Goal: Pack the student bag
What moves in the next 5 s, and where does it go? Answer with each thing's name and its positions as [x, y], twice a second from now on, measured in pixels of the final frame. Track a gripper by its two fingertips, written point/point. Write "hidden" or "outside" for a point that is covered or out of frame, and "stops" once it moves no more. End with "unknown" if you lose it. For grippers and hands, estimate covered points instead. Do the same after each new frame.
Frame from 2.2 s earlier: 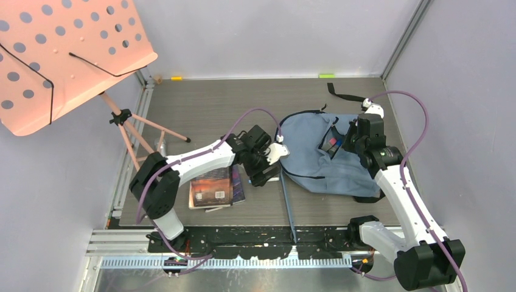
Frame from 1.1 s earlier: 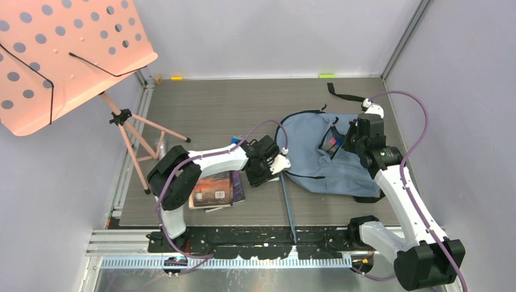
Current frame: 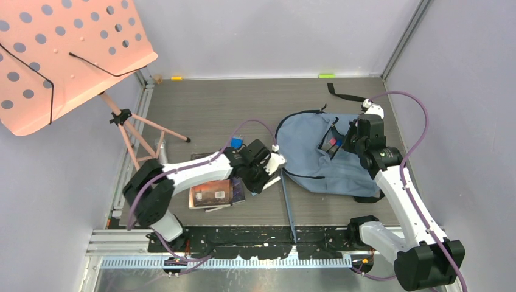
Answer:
white marker with blue cap: [266, 186] [280, 170] [311, 151] [325, 147] [330, 146] hidden hidden hidden hidden hidden hidden
robot's left gripper: [259, 189]/[260, 191] [274, 177]/[276, 178] [309, 160]/[310, 160] [322, 155]/[324, 156] [328, 154]/[330, 154] [343, 148]/[344, 148] [334, 145]/[345, 149] [329, 141]/[340, 147] [297, 144]/[305, 155] [257, 149]/[263, 159] [255, 159]/[260, 167]

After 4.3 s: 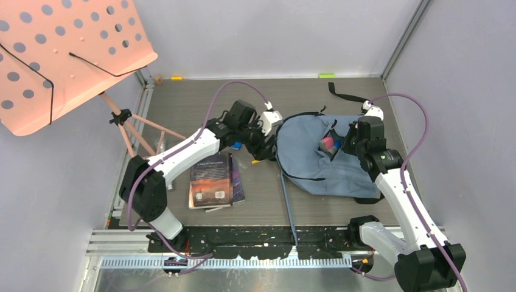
white marker with yellow cap: [264, 158] hidden hidden hidden hidden hidden [252, 178] [257, 174] [264, 170] [270, 166] [293, 161]
robot's left gripper: [265, 145]/[273, 157] [255, 160]/[260, 168] [256, 162]/[260, 169] [257, 156]/[262, 164] [257, 158]/[260, 162] [249, 172]/[252, 173] [244, 184]/[252, 188] [246, 178]/[253, 182] [250, 180]/[252, 181] [258, 176]/[260, 176] [304, 161]/[306, 161]

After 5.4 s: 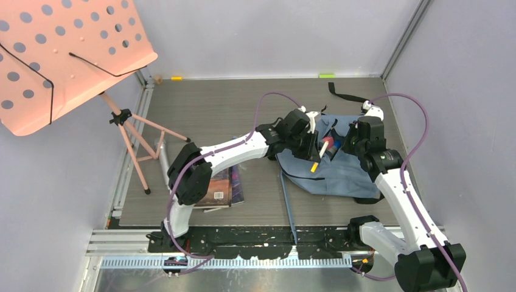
white marker with yellow cap: [319, 156] [329, 150] [335, 144] [338, 148] hidden hidden hidden hidden hidden hidden hidden
robot's left gripper: [318, 160]/[320, 161] [329, 152]/[331, 153] [339, 141]/[341, 141] [334, 148]/[340, 148] [323, 147]/[334, 149] [303, 136]/[319, 143] [238, 128]/[259, 134] [225, 139]/[245, 145] [229, 140]/[244, 145] [234, 142]/[243, 146] [241, 143]/[250, 146]

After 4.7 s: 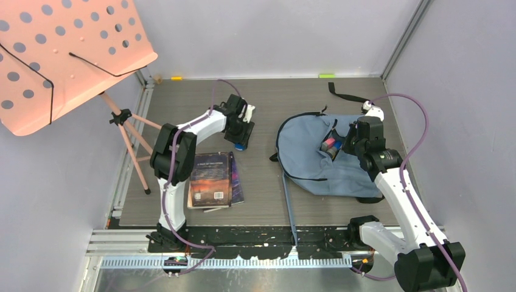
small blue eraser: [240, 144] [250, 137] [278, 141] [306, 145] [331, 149] hidden hidden hidden hidden hidden hidden
robot's left gripper: [238, 143]/[247, 147] [248, 136]/[256, 139] [300, 149]/[308, 154] [325, 147]/[333, 151] [333, 146]/[341, 149] [330, 148]/[343, 154] [320, 145]/[333, 152] [310, 143]/[318, 146] [315, 143]/[321, 144] [320, 146]/[323, 147] [328, 139]/[329, 139]

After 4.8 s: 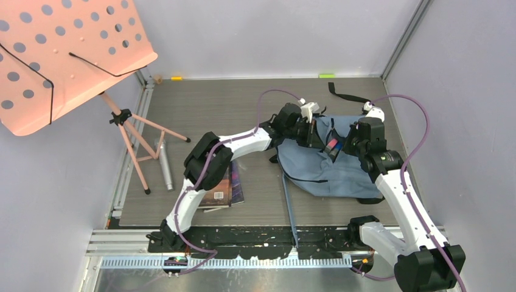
blue backpack: [330, 157] [316, 160] [302, 163] [296, 164] [293, 164] [293, 165] [294, 166] [294, 167] [296, 171] stops
robot's left gripper: [325, 147]/[326, 147] [331, 134]/[332, 134] [305, 139]/[306, 139] [285, 150]/[287, 151] [258, 139]/[274, 144] [248, 136]/[265, 143] [248, 137]/[265, 144] [248, 137]/[265, 144] [249, 139]/[266, 145] [269, 138]/[282, 135] [274, 131]/[284, 135]
robot's right gripper: [345, 142]/[345, 142] [344, 141]/[344, 141] [319, 145]/[319, 145] [292, 150]/[301, 149] [295, 123]/[312, 122] [289, 128]/[299, 127] [291, 131]/[295, 130] [290, 130]/[290, 130] [294, 142]/[294, 142] [296, 147]/[296, 147] [296, 148]/[296, 148]

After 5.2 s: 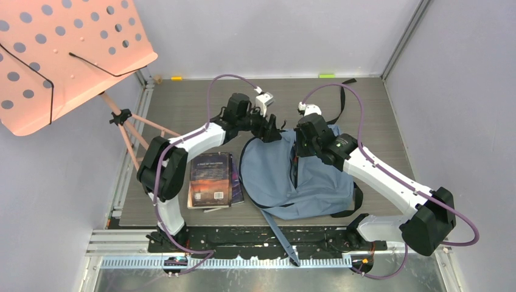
blue backpack: [297, 173] [297, 173] [297, 173] [298, 175] [300, 173] [297, 162] [290, 151] [289, 150] [289, 150] [290, 149] [296, 135]
robot's left gripper: [273, 130]/[282, 137] [283, 134]/[289, 146] [286, 135]/[290, 144] [288, 141]/[288, 141] [289, 138]/[289, 139] [281, 132]/[281, 132] [269, 124]/[270, 124] [256, 120]/[269, 124] [232, 119]/[253, 126] [224, 129]/[245, 137] [222, 129]/[244, 137]
robot's right gripper: [296, 148]/[296, 148] [296, 148]/[296, 148] [296, 148]/[296, 148] [297, 148]/[297, 148] [302, 151]/[302, 151] [305, 161]/[305, 161] [306, 168]/[306, 168] [298, 166]/[315, 165] [303, 169]/[323, 173] [299, 178]/[317, 185] [311, 166]/[312, 166]

